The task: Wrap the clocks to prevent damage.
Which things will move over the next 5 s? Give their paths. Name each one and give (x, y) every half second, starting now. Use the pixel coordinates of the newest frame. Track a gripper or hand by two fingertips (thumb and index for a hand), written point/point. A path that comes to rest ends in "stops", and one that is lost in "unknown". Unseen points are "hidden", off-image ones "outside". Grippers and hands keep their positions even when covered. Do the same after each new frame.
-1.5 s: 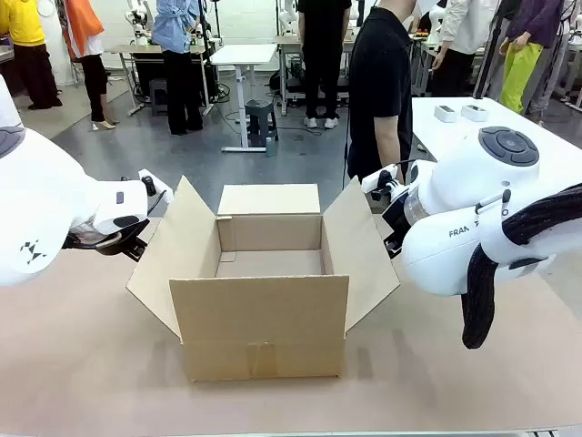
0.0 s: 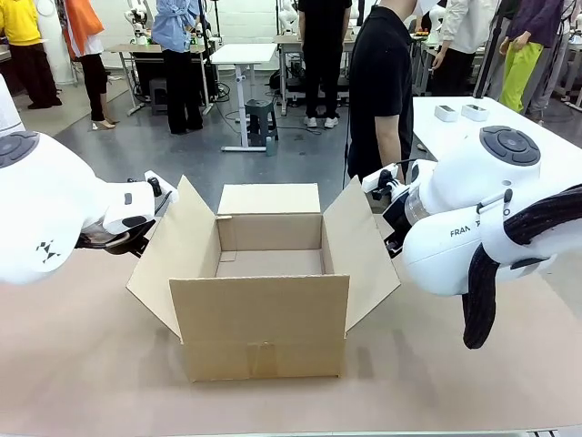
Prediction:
small white clock: (474, 113) (474, 113) (474, 113) (474, 113) (478, 112) (490, 116) (504, 131) (508, 137) stops
small white clock: (446, 114) (446, 114) (446, 114) (446, 114) (446, 114) (446, 114) hidden (461, 108) (474, 121) (489, 136) (491, 137)
hand on the left: outside outside outside (484, 100)/(494, 101) (481, 108)/(495, 110) (493, 110)/(506, 111) (508, 120)/(522, 123) (477, 121)/(485, 126) (453, 119)/(458, 124) (470, 126)/(477, 133) (499, 134)/(508, 142)
hand on the right: outside outside outside (443, 96)/(450, 98) (441, 101)/(452, 101) (442, 101)/(452, 103) outside (456, 111)/(467, 102) (467, 123)/(482, 113) (477, 135)/(494, 125) (479, 127)/(493, 122)
robot's left gripper: (174, 272)/(144, 253) (142, 250)/(114, 227) (85, 208)/(57, 177) (77, 203)/(49, 171) (81, 204)/(56, 173) (54, 180)/(63, 147) outside outside outside outside outside
robot's right gripper: (401, 244)/(370, 265) (443, 216)/(410, 239) (521, 161)/(478, 194) (537, 155)/(492, 190) (536, 153)/(492, 189) (565, 128)/(550, 163) outside outside/(578, 172) outside/(578, 166) (575, 159)/(573, 163) (579, 167)/(579, 167)

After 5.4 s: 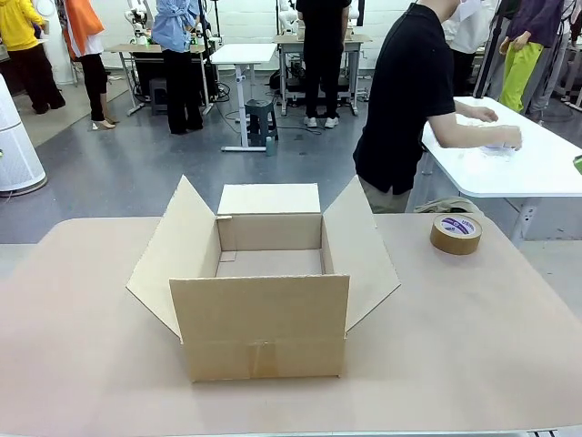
clear bubble wrap sheet: (502, 135) (515, 137) (527, 140) (537, 129) (518, 126) hidden (491, 135) (488, 135) (484, 130) (490, 127) (502, 137)
hand on the left: (514, 129)/(520, 136) (545, 137)/(551, 145) (576, 146)/(580, 155) (577, 127)/(580, 135) (546, 117)/(554, 121) outside outside outside (491, 119)/(500, 123) (522, 121)/(532, 126) (545, 141)/(555, 148)
hand on the right: (486, 120)/(497, 119) (502, 119)/(513, 118) (518, 118)/(530, 117) (510, 103)/(520, 99) outside outside outside outside (446, 100)/(457, 95) (461, 103)/(472, 97) (476, 116)/(487, 114)
robot's left gripper: outside (44, 153)/(44, 153) (113, 183)/(113, 183) (129, 197)/(129, 197) (145, 209)/(145, 209) (186, 225)/(186, 225) (174, 241)/(174, 241) (162, 263)/(162, 263) (165, 280)/(165, 280) (169, 289)/(169, 289) (169, 289)/(169, 289)
robot's right gripper: (580, 168)/(580, 168) (532, 154)/(532, 154) (420, 171)/(419, 171) (403, 182)/(403, 182) (388, 195)/(387, 195) (356, 229)/(355, 229) (374, 243)/(374, 243) (380, 267)/(379, 267) (377, 278)/(376, 278) (375, 284)/(374, 284) (377, 284)/(376, 284)

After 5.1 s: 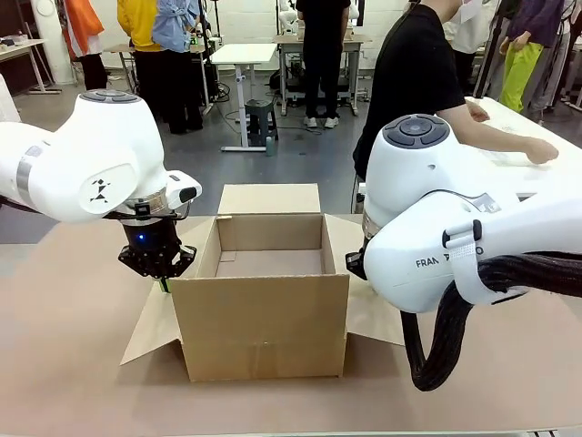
hand on the left: (548, 146)/(557, 153) (540, 140)/(551, 147) (516, 118)/(526, 123) (516, 119)/(529, 128) (520, 126)/(532, 135) (523, 133)/(534, 142) (522, 132)/(533, 140) (518, 126)/(530, 132) (515, 120)/(527, 124) (507, 118)/(518, 123) (499, 117)/(508, 124)
hand on the right: (478, 119)/(489, 118) (475, 117)/(486, 116) (490, 113)/(504, 111) (495, 119)/(510, 115) (490, 119)/(503, 115) (485, 120)/(496, 115) (484, 122)/(496, 118) (487, 124)/(499, 121) (489, 127)/(502, 124) (478, 126)/(490, 123) (465, 123)/(474, 121)

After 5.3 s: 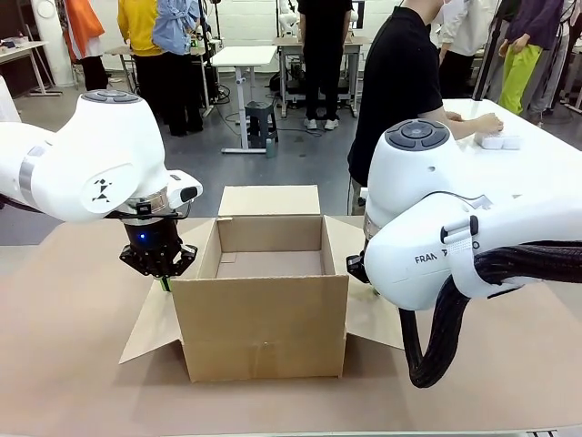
small white clock: (509, 140) (509, 140) (509, 140) (509, 140) (509, 140) (509, 140) (509, 140) (497, 141) (486, 141) stops
small white clock: (490, 140) (490, 140) (490, 140) (490, 140) (490, 140) (490, 140) (490, 140) (479, 140) (467, 140) stops
clear bubble wrap sheet: (497, 136) (498, 138) (498, 138) (498, 138) (498, 138) (498, 138) (498, 138) (487, 139) (476, 140) stops
hand on the left: (495, 117)/(502, 124) (496, 121)/(510, 126) (496, 124)/(511, 128) (498, 125)/(513, 129) (502, 126)/(515, 131) (507, 127)/(517, 133) (502, 131)/(511, 139) (491, 132)/(502, 141) (480, 133)/(493, 143) stops
hand on the right: (457, 122)/(465, 120) (457, 120)/(469, 116) (462, 120)/(473, 116) (469, 122)/(480, 119) (475, 125)/(487, 123) (482, 128)/(494, 127) (476, 127)/(486, 126) (465, 129)/(476, 126) (454, 131)/(465, 126) stops

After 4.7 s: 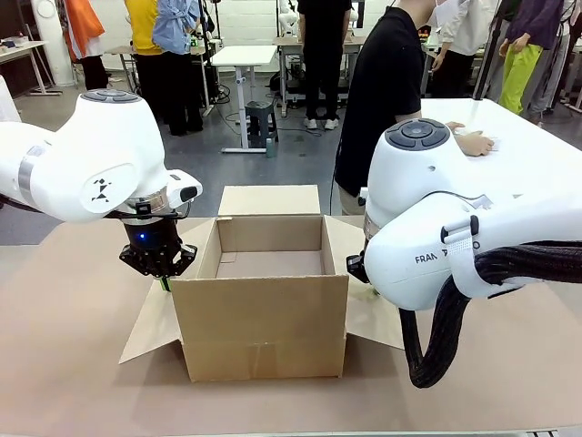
small white clock: (486, 141) (481, 138) (452, 138) (400, 150) (355, 157) (312, 151) (285, 259) (286, 266) stops
small white clock: (467, 140) (463, 138) (434, 139) (378, 151) (326, 157) (278, 151) (252, 260) (253, 267) stops
clear bubble wrap sheet: (476, 140) (471, 137) (442, 137) (388, 149) (341, 154) (296, 149) (268, 258) stops
hand on the left: (481, 133)/(493, 143) (478, 129)/(490, 139) (448, 128)/(456, 139) (383, 137)/(380, 153) (326, 141)/(311, 158) (280, 132)/(262, 149) (250, 262)/(226, 275) (238, 254)/(218, 266) (209, 228)/(204, 241) (211, 228)/(206, 241) (223, 223)/(219, 237)
hand on the right: (454, 131)/(465, 126) (450, 128)/(461, 122) (427, 125)/(440, 124) (386, 132)/(399, 139) (350, 135)/(371, 148) (322, 130)/(335, 145) (286, 247)/(308, 270) (299, 241)/(320, 260) (329, 221)/(335, 234) (331, 221)/(336, 234) (337, 218)/(342, 232)
robot's left gripper: (170, 286)/(169, 286) (170, 286)/(169, 286) (170, 286)/(169, 286) (170, 286)/(169, 286) (170, 286)/(169, 286) (170, 286)/(169, 286) (170, 286)/(169, 286) (170, 286)/(169, 286) (170, 286)/(169, 286) (170, 286)/(169, 286) (160, 249)/(160, 249)
robot's right gripper: (378, 288)/(378, 288) (378, 288)/(378, 288) (378, 288)/(378, 288) (378, 288)/(378, 288) (378, 288)/(378, 288) (378, 288)/(378, 288) (378, 288)/(378, 288) (378, 288)/(378, 288) (378, 288)/(378, 288) (378, 288)/(378, 288) (383, 254)/(382, 255)

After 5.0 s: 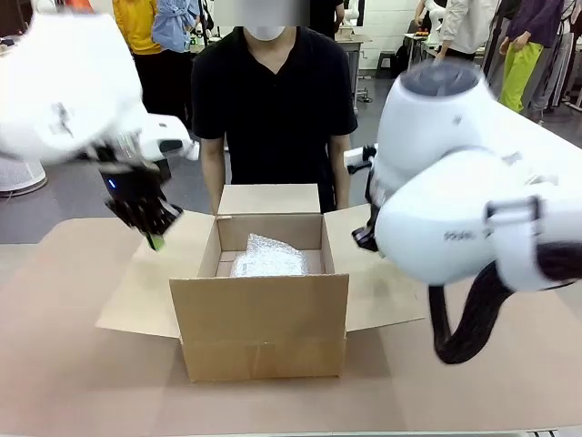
hand on the left: (223, 223)/(219, 237) (228, 214)/(225, 229) (230, 213)/(226, 227) (233, 214)/(227, 226) (237, 216)/(229, 224) (248, 209)/(235, 219) (247, 235)/(217, 253) (250, 245)/(222, 271) (251, 256)/(224, 282) stops
hand on the right: (337, 218)/(342, 232) (342, 216)/(346, 230) (337, 216)/(342, 228) (310, 214)/(321, 223) (282, 213)/(301, 218) (278, 214)/(296, 226) (280, 214)/(295, 226) (282, 206)/(296, 215) (295, 199)/(306, 203) (322, 209)/(327, 221) (328, 212)/(332, 225)
robot's left gripper: (160, 249)/(160, 249) (88, 211)/(88, 211) (54, 213)/(54, 213) (44, 228)/(44, 228) stops
robot's right gripper: (383, 254)/(382, 255) (460, 219)/(460, 220) (491, 229)/(491, 230) (506, 242)/(506, 242) (505, 241)/(505, 241) (505, 241)/(505, 241) (505, 241)/(505, 241) (505, 241)/(505, 241) (505, 241)/(505, 241) (493, 239)/(493, 239) (454, 248)/(454, 249)

